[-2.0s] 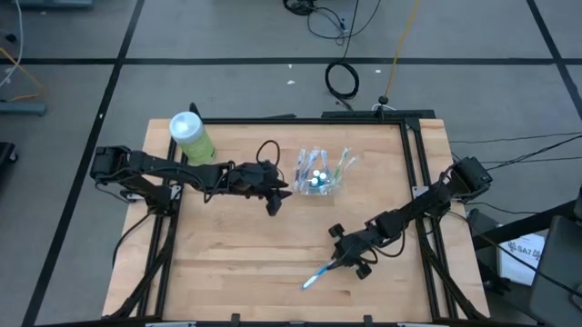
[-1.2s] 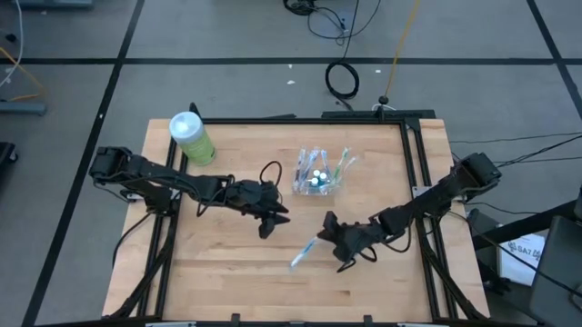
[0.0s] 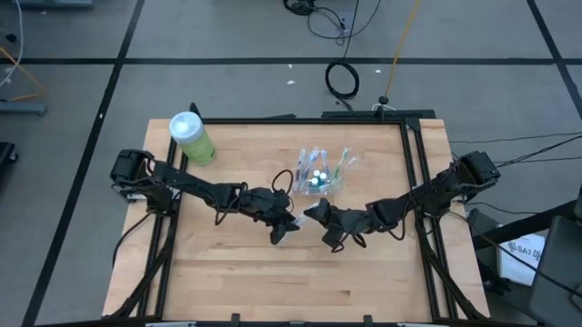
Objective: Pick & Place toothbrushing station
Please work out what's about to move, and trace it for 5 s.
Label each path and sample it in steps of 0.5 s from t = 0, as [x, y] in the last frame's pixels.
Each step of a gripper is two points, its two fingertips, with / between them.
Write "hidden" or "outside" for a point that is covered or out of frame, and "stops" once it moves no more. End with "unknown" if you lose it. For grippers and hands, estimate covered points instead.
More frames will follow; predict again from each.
blue and white toothbrush: [297, 224] [296, 219] [297, 209] [305, 197] [307, 201] [309, 205] [309, 205] [310, 205] [312, 204] [326, 195] [340, 187]
robot's left gripper: [298, 222]/[299, 228] [298, 223]/[298, 224] [299, 213]/[300, 213] [306, 203]/[306, 204] [310, 206]/[310, 207] [311, 209]/[311, 209] stops
robot's right gripper: [305, 213]/[304, 212] [305, 214]/[304, 212] [308, 220]/[307, 214] [318, 207]/[319, 199] [318, 211]/[319, 199] [312, 213]/[311, 198] [307, 208]/[307, 200] [307, 203]/[307, 202] [307, 202]/[307, 201] [326, 195]/[326, 194] [348, 187]/[348, 186]

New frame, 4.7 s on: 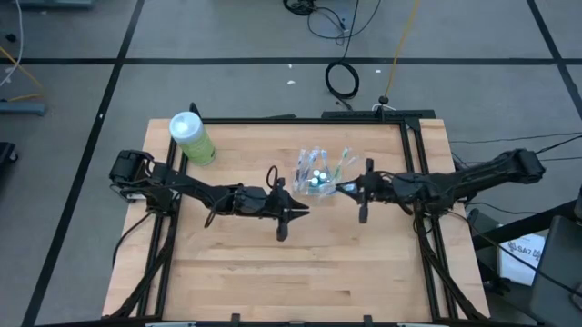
blue and white toothbrush: [336, 191] [343, 185] [343, 180] [335, 179] [332, 179] stops
robot's left gripper: [309, 209]/[309, 213] [309, 209]/[309, 213] [308, 203]/[309, 207] [308, 202]/[309, 206] [308, 202]/[309, 206] [308, 202]/[309, 206] [304, 202]/[305, 206] [283, 193]/[283, 193] [242, 175]/[242, 175] [215, 167]/[215, 168] [212, 174]/[212, 174]
robot's right gripper: [336, 187]/[336, 186] [352, 178]/[352, 178] [352, 173]/[352, 172] [342, 173]/[342, 172] [339, 172]/[340, 170] [334, 174]/[337, 166] [341, 172]/[344, 163] [344, 184]/[344, 179] [352, 198]/[352, 198] [361, 207]/[361, 207] [371, 206]/[371, 206]

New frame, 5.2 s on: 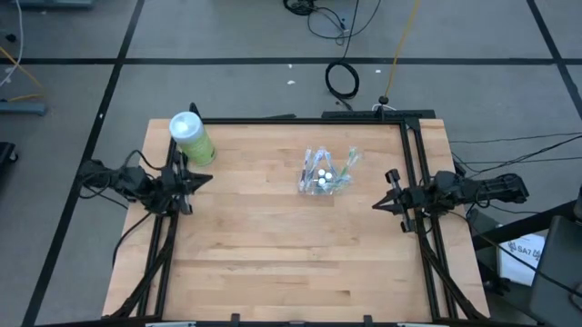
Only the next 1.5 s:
robot's left gripper: [213, 176]/[213, 177] [223, 191]/[223, 192] stops

